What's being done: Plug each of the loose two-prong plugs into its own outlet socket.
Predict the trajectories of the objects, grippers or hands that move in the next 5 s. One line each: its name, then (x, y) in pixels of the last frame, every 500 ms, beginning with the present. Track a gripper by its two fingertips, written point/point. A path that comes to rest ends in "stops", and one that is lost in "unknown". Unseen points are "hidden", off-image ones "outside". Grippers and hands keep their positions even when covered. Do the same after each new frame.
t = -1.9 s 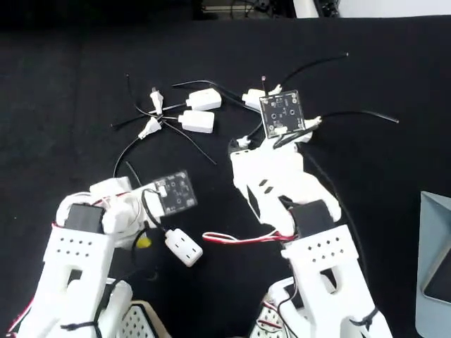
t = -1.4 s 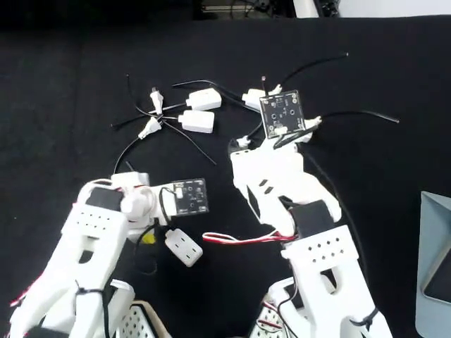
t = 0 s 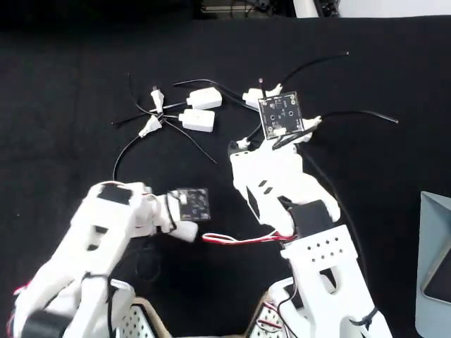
white outlet socket with black cord: (179, 229) (182, 212) (181, 213) (180, 215) (179, 214) (174, 204) (171, 200) (172, 201) (154, 194) (140, 188) (141, 189)
left gripper: (150, 225)/(149, 218) (139, 220)/(135, 214) (139, 224)/(129, 214) (177, 232)/(151, 204) (186, 228)/(160, 201) (187, 215)/(163, 193) (183, 203)/(162, 186) (189, 217)/(161, 189) (168, 196)/(142, 182) (153, 181)/(128, 177) (159, 190)/(129, 181)

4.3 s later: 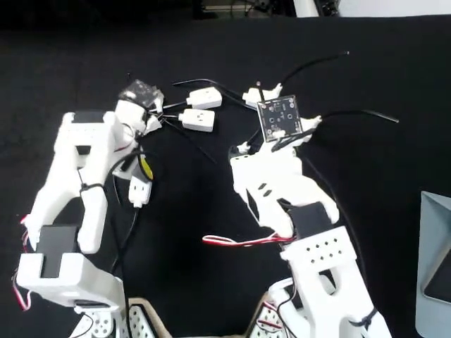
white outlet socket with black cord: (140, 188) (140, 188) (145, 191) (149, 193) (149, 193) (149, 193) (149, 193) (149, 193) (149, 193) (151, 192) (164, 185)
white two-prong plug with black cord: (242, 149) (242, 149) (242, 149) (230, 153) (199, 163) (169, 173) (156, 176) (154, 174) (156, 174) (157, 173) hidden
left gripper: (151, 178)/(128, 175) (156, 186)/(128, 179) (165, 197)/(134, 183) (164, 202)/(132, 187) (146, 200)/(115, 191) (128, 197)/(97, 195) (121, 196)/(91, 197) (122, 197)/(92, 198) (122, 197)/(92, 198) (122, 196)/(92, 197) (124, 192)/(92, 194)
right gripper: (235, 148)/(249, 151) (235, 148)/(249, 151) (235, 148)/(249, 151) (223, 153)/(237, 155) (193, 165)/(206, 162) (163, 177)/(175, 170) (150, 180)/(162, 172) (149, 179)/(161, 170) (151, 179)/(163, 170) (155, 178)/(167, 169) (167, 172)/(179, 164)

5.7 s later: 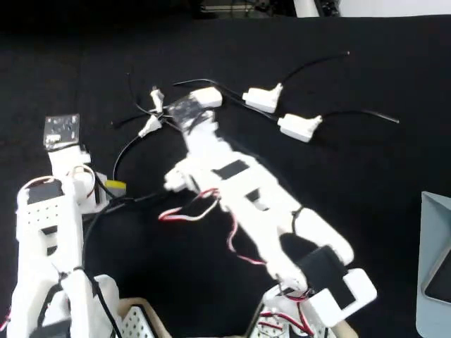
white outlet socket with black cord: (183, 176) hidden hidden hidden (271, 145) (271, 145) (271, 146) (271, 146) (271, 146) hidden (271, 146)
white two-prong plug with black cord: (157, 100) (157, 100) (157, 100) hidden hidden hidden hidden hidden hidden (236, 192) (226, 209)
white two-prong plug with black cord: (151, 127) (151, 127) (151, 127) (150, 127) (148, 127) (147, 127) (151, 134) (154, 139) stops
left gripper: (126, 187)/(92, 189) (119, 195)/(84, 200) (111, 204)/(76, 210) (109, 210)/(74, 217) (111, 215)/(76, 220) stops
right gripper: (184, 164)/(196, 156) (212, 149)/(228, 142) (240, 134)/(261, 128) (215, 124)/(237, 115) (156, 119)/(175, 105) (154, 114)/(171, 101) (154, 112)/(165, 104) (173, 106)/(184, 99) (206, 108)/(218, 102) (229, 184)/(247, 175) (207, 177)/(223, 161)

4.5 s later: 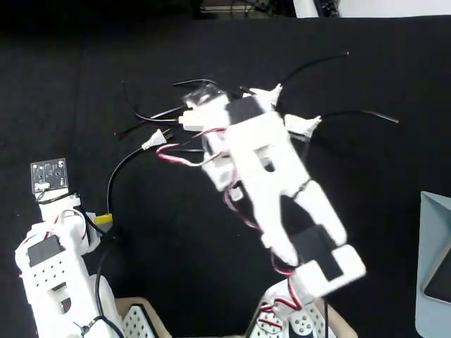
white two-prong plug with black cord: (236, 192) (226, 209) (224, 213) (224, 213) (223, 214) hidden hidden hidden hidden hidden (184, 156)
left gripper: (112, 217)/(77, 221) (113, 217)/(78, 222) (114, 218)/(79, 222) (114, 218)/(79, 222) (114, 218)/(79, 222) (115, 218)/(79, 222) (115, 218)/(80, 222) (116, 218)/(81, 222) (119, 208)/(82, 213) (121, 197)/(82, 204) (123, 187)/(82, 195)
right gripper: (229, 184)/(247, 175) (207, 177)/(223, 161) (216, 210)/(228, 189) (220, 222)/(227, 201) (220, 221)/(222, 205) (217, 214)/(220, 202) (213, 204)/(219, 194) (209, 194)/(218, 185) (199, 184)/(210, 175) (189, 174)/(202, 165) (179, 163)/(193, 156)

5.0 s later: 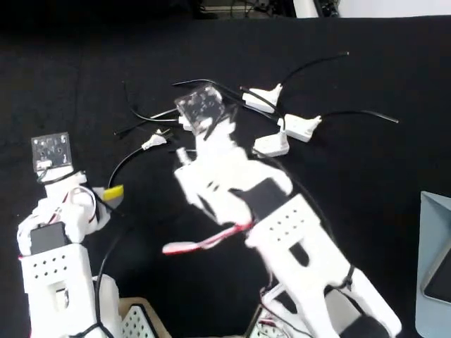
white two-prong plug with black cord: (184, 156) (183, 167) (181, 177) (203, 158) (251, 118) (260, 110) stops
white outlet socket with black cord: (197, 120) (197, 120) (197, 120) (197, 120) (197, 120) (197, 120) (197, 120) (202, 109) (202, 108) (202, 108) (194, 109)
white outlet socket with black cord: (204, 99) (204, 99) (204, 99) (204, 99) (204, 99) (204, 99) (204, 99) (202, 92) (201, 90) stops
left gripper: (123, 187)/(82, 195) (141, 182)/(92, 187) (159, 176)/(101, 178) (162, 170)/(105, 168) (173, 161)/(137, 144) (199, 136)/(172, 113) (203, 134)/(179, 112) (193, 120)/(183, 108) (183, 119)/(175, 110) (185, 119)/(163, 106) (178, 122)/(162, 111)
right gripper: (179, 163)/(193, 156) (178, 174)/(191, 166) (177, 185)/(190, 176) (197, 165)/(212, 158) (245, 125)/(261, 120) (253, 118)/(270, 113) stops

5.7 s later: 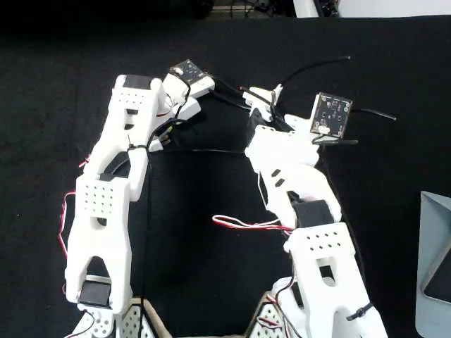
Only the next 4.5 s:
white outlet socket with black cord: (184, 111) (182, 135) (180, 160) (179, 185) (178, 210) (178, 210) hidden (180, 205) (172, 192) (168, 184)
left gripper: (168, 127)/(159, 118) (166, 151)/(157, 142) (163, 176)/(154, 167) (162, 202)/(153, 193) (173, 226)/(156, 212) (192, 230)/(164, 205) (198, 228)/(172, 203) (188, 210)/(168, 193) (175, 187)/(154, 175) (166, 174)/(146, 165)

